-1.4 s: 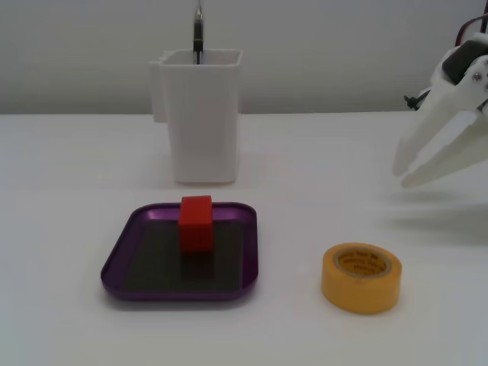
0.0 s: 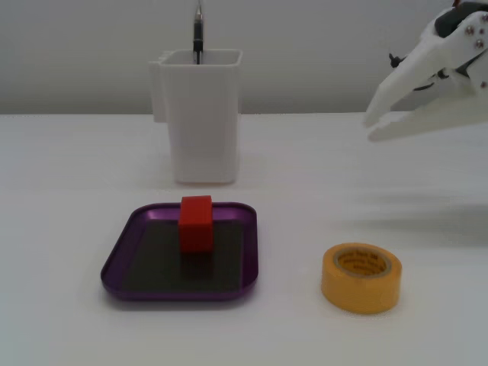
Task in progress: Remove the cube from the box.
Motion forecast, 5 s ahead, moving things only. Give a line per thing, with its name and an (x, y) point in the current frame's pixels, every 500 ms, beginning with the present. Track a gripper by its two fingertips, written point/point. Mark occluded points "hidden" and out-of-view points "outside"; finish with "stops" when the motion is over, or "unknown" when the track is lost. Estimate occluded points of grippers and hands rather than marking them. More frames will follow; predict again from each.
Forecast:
red cube: (196, 223) (196, 223) (196, 223) (198, 221) (204, 216) (278, 200) (352, 184) (342, 203) (342, 205) (335, 206) (335, 206)
white robot gripper: (366, 125)/(371, 138) (286, 121)/(330, 143) (214, 167)/(275, 188) (175, 216)/(232, 229) (181, 219)/(224, 227) (253, 203)/(298, 207) (325, 187)/(372, 186) (319, 210)/(361, 211) (313, 198)/(365, 207) (328, 47)/(373, 93) (373, 159)/(409, 189)

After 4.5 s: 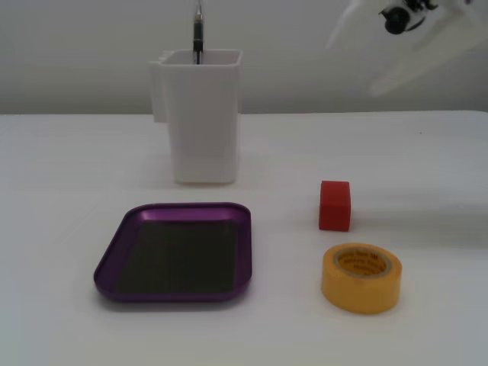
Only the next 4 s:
white robot gripper: (328, 47)/(373, 93) (373, 159)/(409, 189) (392, 173)/(412, 191) (404, 181)/(413, 192) stops

